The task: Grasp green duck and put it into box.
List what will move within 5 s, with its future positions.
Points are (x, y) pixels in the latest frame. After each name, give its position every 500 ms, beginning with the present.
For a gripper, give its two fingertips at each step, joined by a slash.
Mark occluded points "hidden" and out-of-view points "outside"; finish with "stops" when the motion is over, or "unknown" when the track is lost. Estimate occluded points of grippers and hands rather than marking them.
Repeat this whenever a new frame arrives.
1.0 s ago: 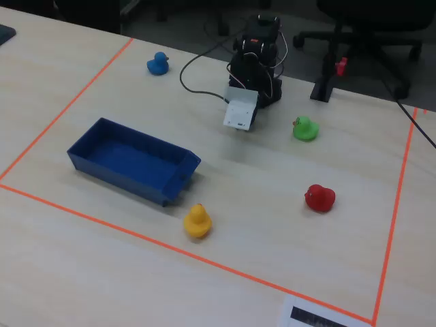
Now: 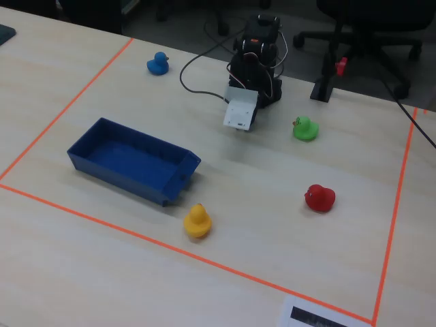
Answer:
green rubber duck: (306, 129) (306, 129) (306, 129) (306, 129) (306, 129) (306, 129) (306, 129) (306, 129) (305, 131) (297, 131) (258, 130)
gripper: (239, 131)/(241, 131) (239, 131)/(241, 131) (239, 131)/(241, 131) (242, 127)/(245, 128) (296, 107)/(311, 103) (299, 113)/(322, 108) (295, 129)/(317, 126) (294, 127)/(317, 125) (292, 129)/(299, 128) (296, 130)/(301, 129) (223, 122)/(228, 123)

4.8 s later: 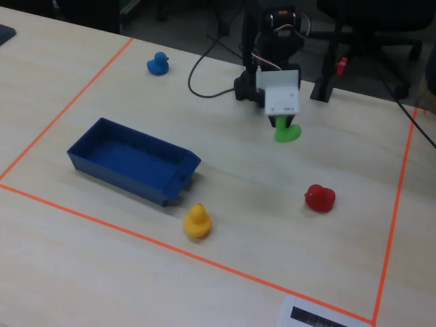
green rubber duck: (287, 129) (216, 132) (145, 135) (115, 140) (112, 146) (109, 153) stops
gripper: (276, 130)/(281, 130) (146, 99)/(149, 101) (116, 121)/(118, 124) (106, 134)/(108, 137) (102, 138)/(105, 143) (97, 131)/(101, 137) (149, 92)/(149, 92) (210, 92)/(210, 92) (221, 114)/(221, 114) (230, 125)/(230, 125) (233, 127)/(233, 127)

